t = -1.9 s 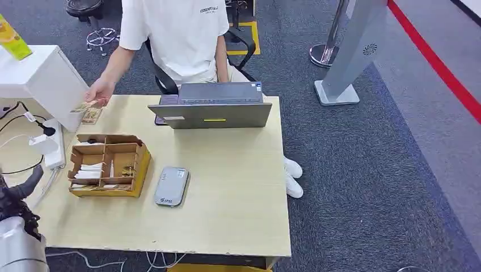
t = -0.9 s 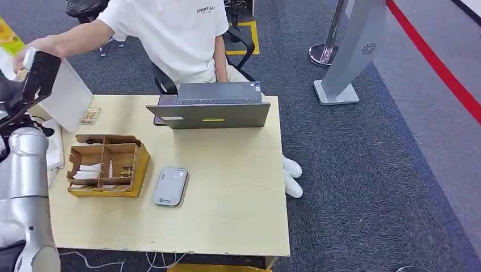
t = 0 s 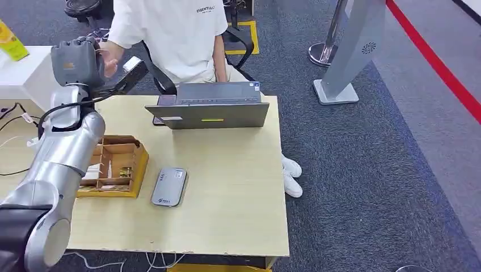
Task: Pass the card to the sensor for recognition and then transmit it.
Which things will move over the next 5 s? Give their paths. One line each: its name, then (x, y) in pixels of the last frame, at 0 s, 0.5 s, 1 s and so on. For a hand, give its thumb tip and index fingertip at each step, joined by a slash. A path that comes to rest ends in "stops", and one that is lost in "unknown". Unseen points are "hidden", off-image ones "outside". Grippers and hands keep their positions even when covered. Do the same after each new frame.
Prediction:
yellow printed card: (93, 51) (116, 90) (141, 140) (152, 157) hidden (175, 171) (157, 127) (135, 82) (98, 35) (109, 85) (114, 107)
five-fingered robot hand: (94, 51)/(90, 39) (118, 92)/(113, 82) (144, 141)/(138, 135) (157, 158)/(154, 151) (170, 164)/(168, 155) (179, 170)/(175, 162) (159, 130)/(155, 121) (136, 88)/(131, 77) (102, 41)/(93, 23) (112, 63)/(90, 16) (120, 137)/(102, 91)
human hand: (98, 47)/(98, 53) (123, 72)/(123, 78) (148, 96)/(149, 103) (149, 96)/(149, 103) (148, 96)/(149, 103) (144, 96)/(144, 102) (131, 93)/(127, 98) (116, 81)/(110, 84) (97, 33)/(92, 29) (110, 79)/(105, 81) (126, 95)/(121, 100)

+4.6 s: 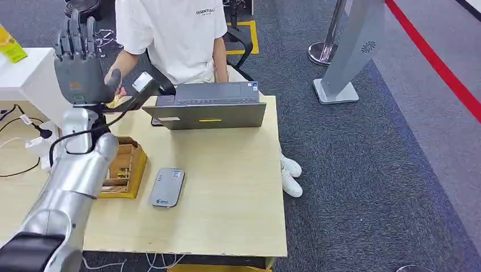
yellow printed card: (114, 100) (114, 109) (114, 114) stops
five-fingered robot hand: (116, 71)/(91, 17) (121, 154)/(105, 110) (110, 203)/(100, 165) (92, 203)/(85, 164) (100, 201)/(95, 162) (105, 196)/(99, 157) (113, 195)/(109, 159) (117, 197)/(113, 161) (117, 200)/(113, 163) (116, 199)/(113, 172) (114, 194)/(111, 184)
human hand: (114, 92)/(109, 96) (129, 96)/(124, 101) (138, 99)/(134, 104) stops

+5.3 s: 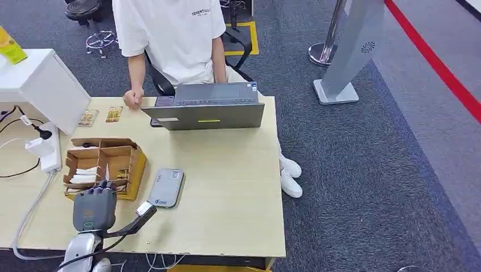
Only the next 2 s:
yellow printed card: (87, 188) (114, 175) (105, 78) hidden hidden
five-fingered robot hand: (113, 193)/(110, 184) (112, 182)/(109, 174) (103, 90)/(99, 78) (102, 47)/(98, 36) (104, 60)/(99, 35)
human hand: (138, 100)/(134, 105) (135, 98)/(129, 102) (112, 82)/(108, 88) (104, 59)/(102, 66) (98, 61)/(95, 68)

